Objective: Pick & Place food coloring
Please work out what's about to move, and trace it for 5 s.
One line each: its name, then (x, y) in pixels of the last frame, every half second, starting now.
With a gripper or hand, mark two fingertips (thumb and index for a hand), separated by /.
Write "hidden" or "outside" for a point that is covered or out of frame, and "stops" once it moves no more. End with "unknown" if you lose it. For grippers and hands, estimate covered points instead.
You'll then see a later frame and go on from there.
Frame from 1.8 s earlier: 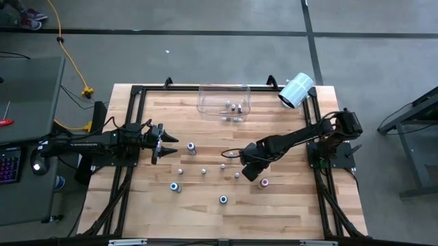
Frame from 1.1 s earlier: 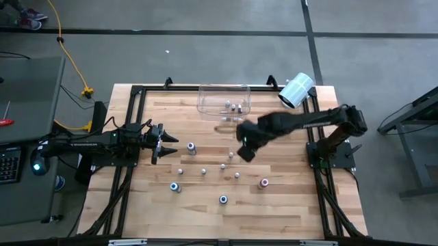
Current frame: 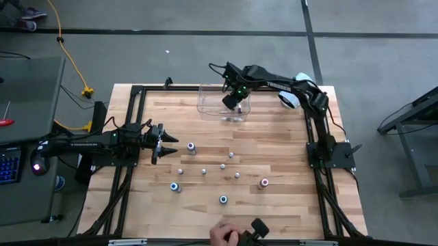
right gripper: (230, 97)/(234, 100) (231, 98)/(235, 101) (231, 99)/(235, 102) (231, 99)/(235, 102) (230, 98)/(238, 103) (227, 92)/(237, 98) (227, 100)/(237, 103) (226, 139)/(237, 139) (232, 156)/(243, 157) (243, 169)/(254, 168) (245, 178)/(255, 176)
human hand: (235, 232)/(244, 230) (234, 226)/(243, 226) (233, 222)/(242, 223) (233, 222)/(241, 223) (233, 223)/(240, 222) (229, 229)/(235, 228) outside outside outside outside outside

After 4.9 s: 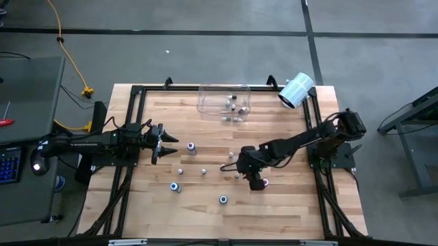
right gripper: (246, 178)/(257, 176) (240, 177)/(250, 175) (236, 177)/(245, 175) (235, 177)/(243, 175) (235, 177)/(242, 176) (235, 177)/(240, 176) (234, 173)/(239, 172) (231, 152)/(236, 152) (229, 132)/(233, 133) (228, 111)/(232, 113) (232, 99)/(236, 102)

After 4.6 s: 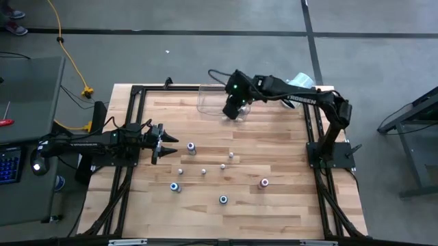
right gripper: (229, 107)/(233, 109) (232, 99)/(236, 102) (231, 100)/(235, 104) (231, 100)/(235, 104) (230, 99)/(237, 105) (231, 97)/(238, 103) (236, 106)/(244, 111) (243, 133)/(253, 136) (257, 159)/(267, 162) (258, 178)/(268, 184) (256, 177)/(266, 185)
human hand: outside (246, 244)/(252, 241) (244, 238)/(248, 234) (244, 235)/(247, 231) (244, 234)/(247, 230) (248, 240)/(253, 236) outside outside outside outside outside

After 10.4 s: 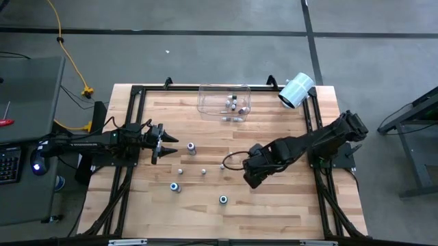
large pink food coloring bottle: hidden hidden (229, 109) (223, 94) hidden hidden hidden hidden hidden hidden hidden
right gripper: (251, 171)/(258, 176) (241, 142)/(248, 147) (234, 105)/(239, 111) (229, 89)/(234, 96) (228, 87)/(234, 93) (233, 88)/(239, 94) (238, 91)/(244, 97) (239, 94)/(244, 100) (239, 94)/(245, 100) (238, 93)/(246, 101) (237, 91)/(246, 100)
human hand: outside outside outside outside outside (244, 240)/(250, 234) (245, 231)/(252, 228) (245, 227)/(252, 225) (244, 224)/(251, 222) stops

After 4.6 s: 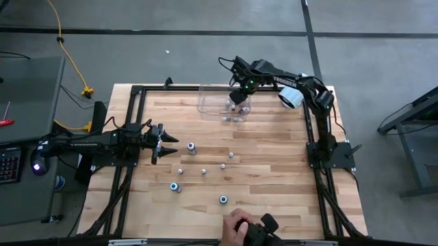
right gripper: (238, 93)/(246, 101) (237, 91)/(246, 100) (235, 87)/(246, 97) (232, 81)/(243, 90) (230, 92)/(243, 97) (235, 118)/(248, 121) (239, 145)/(252, 145) (234, 154)/(246, 153) (229, 156)/(241, 154) stops
human hand: (245, 223)/(252, 221) (245, 223)/(252, 221) (246, 223)/(253, 221) (248, 234)/(253, 229) outside outside outside outside outside outside outside

